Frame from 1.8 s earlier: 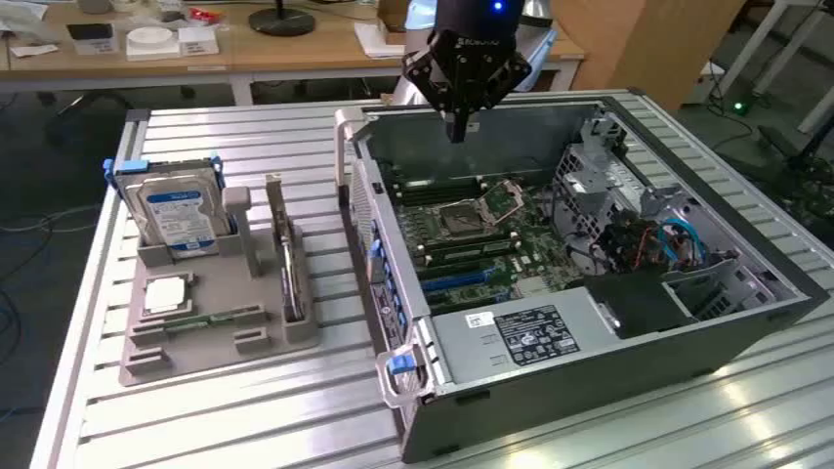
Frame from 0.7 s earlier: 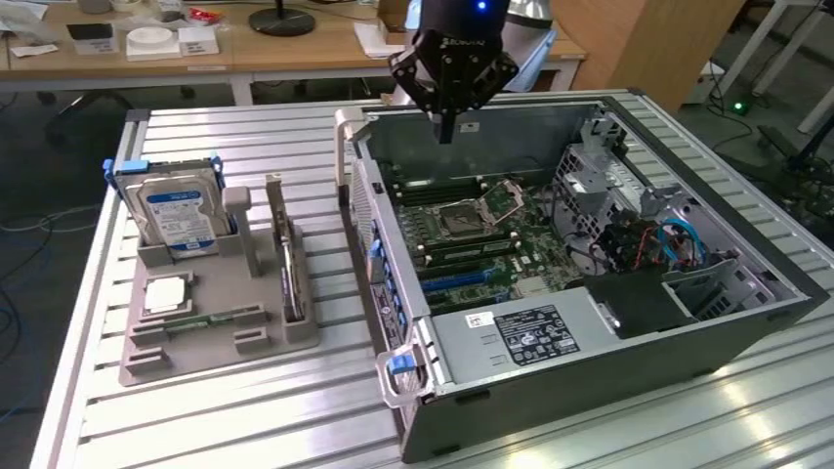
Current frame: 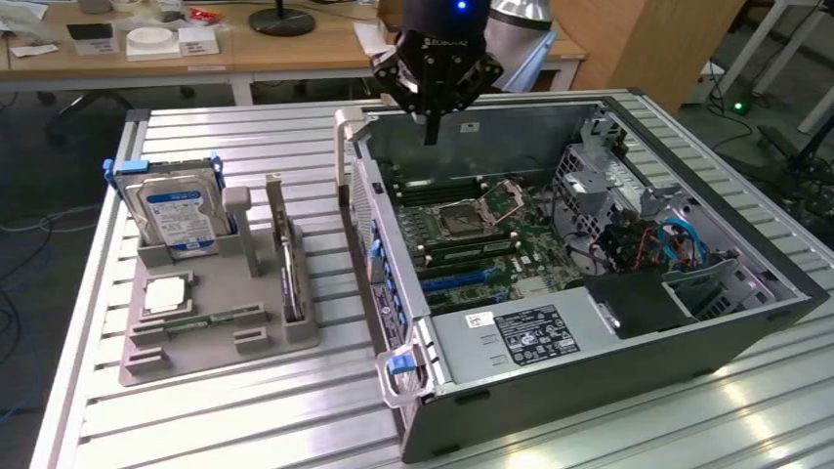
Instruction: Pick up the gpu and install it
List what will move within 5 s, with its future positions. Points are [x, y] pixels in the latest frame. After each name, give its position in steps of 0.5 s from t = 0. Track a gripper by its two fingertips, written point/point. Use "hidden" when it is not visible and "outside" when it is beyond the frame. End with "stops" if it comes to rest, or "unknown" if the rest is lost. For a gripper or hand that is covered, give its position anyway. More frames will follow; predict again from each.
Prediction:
gripper: [427, 141]/[427, 141] [415, 142]/[415, 142] [404, 143]/[404, 143] [394, 144]/[394, 144] [384, 145]/[384, 145] [374, 146]/[374, 146] [365, 147]/[365, 147] [356, 148]/[356, 148] [348, 149]/[348, 149] [341, 150]/[340, 150] [332, 151]/[332, 151]

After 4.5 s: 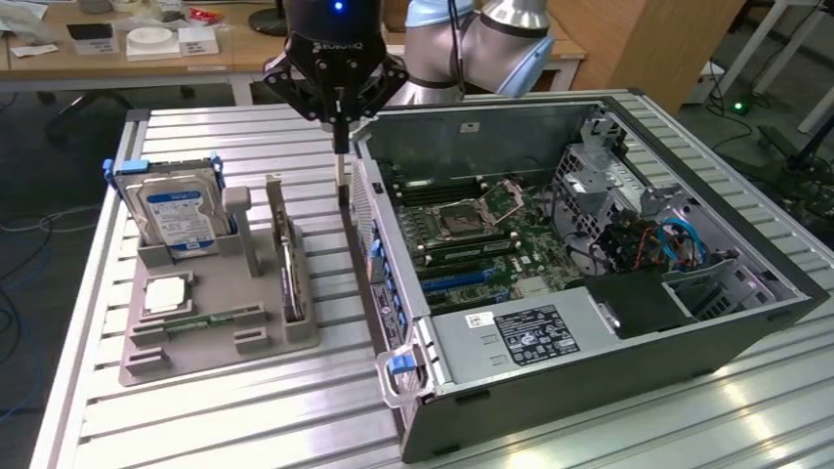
gripper: [341, 150]/[340, 150] [332, 151]/[332, 151] [325, 152]/[325, 152] [318, 153]/[317, 153] [310, 154]/[310, 154] [303, 155]/[303, 155] [296, 156]/[295, 156] [288, 157]/[288, 157] [280, 158]/[279, 158] [271, 159]/[270, 159] [264, 159]/[264, 159]

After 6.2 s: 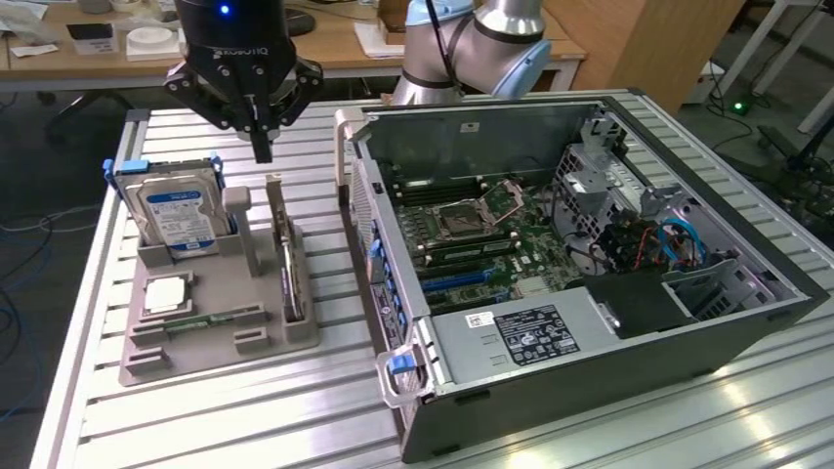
gripper: [264, 159]/[264, 159] [272, 159]/[256, 160] [280, 158]/[247, 160] [288, 158]/[236, 162] [286, 163]/[235, 168] [287, 170]/[236, 176] [287, 174]/[237, 180] [287, 178]/[237, 184] [288, 183]/[239, 189] [289, 189]/[240, 195] [289, 193]/[241, 199]

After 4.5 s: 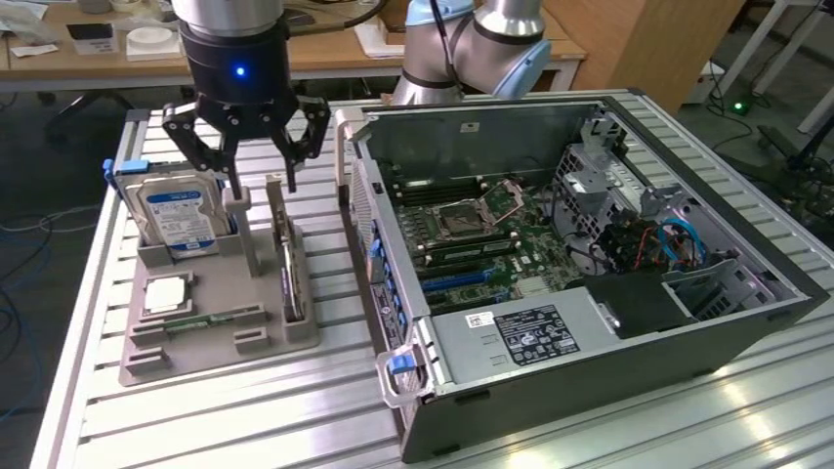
gripper: [289, 189]/[240, 195] [289, 193]/[241, 199] [290, 195]/[241, 201] [290, 196]/[242, 202] [291, 198]/[243, 204] [291, 201]/[244, 207] [292, 204]/[245, 211] [292, 208]/[245, 215] [292, 211]/[246, 218] stops

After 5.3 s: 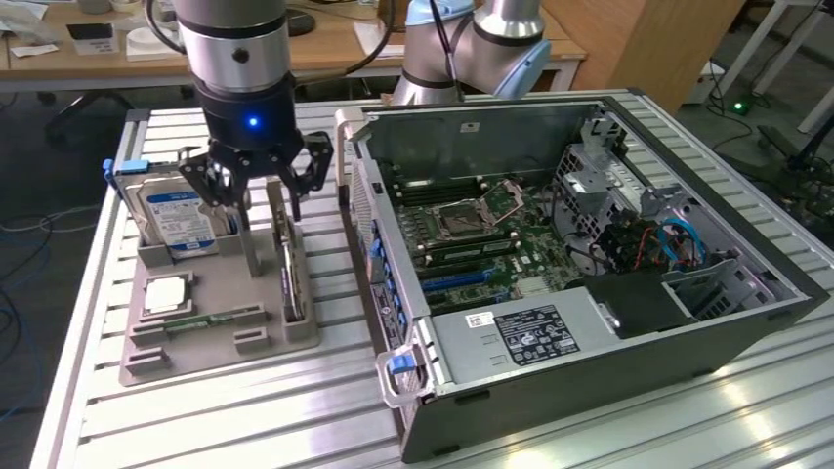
gripper: [293, 218]/[248, 226] [294, 224]/[248, 232] [296, 233]/[250, 241] [297, 238]/[251, 247] [297, 243]/[252, 251] [298, 247]/[253, 255] [298, 250]/[254, 258] [299, 253]/[255, 261] [299, 256]/[256, 264] stops

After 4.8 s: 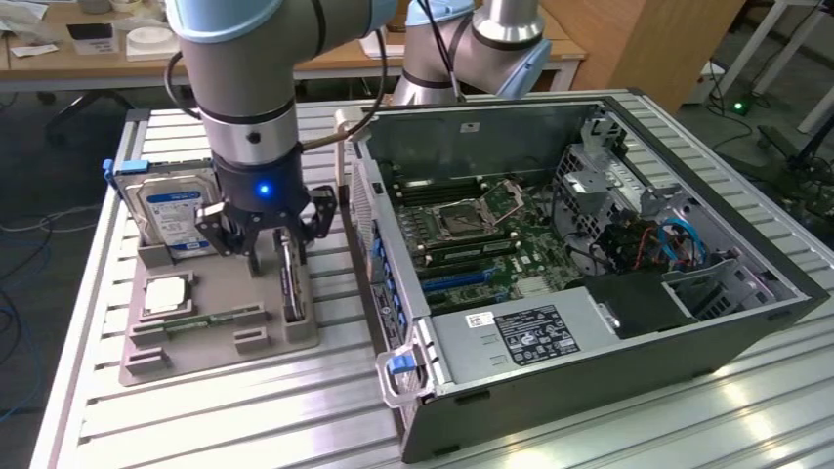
gripper: [300, 261]/[257, 269] [300, 264]/[258, 272] [300, 267]/[258, 275] [301, 269]/[259, 277] [301, 268]/[260, 276] [302, 272]/[262, 279] [304, 274]/[264, 281] [306, 274]/[266, 281] [307, 274]/[266, 280] [301, 276]/[272, 280] [299, 276]/[275, 280]

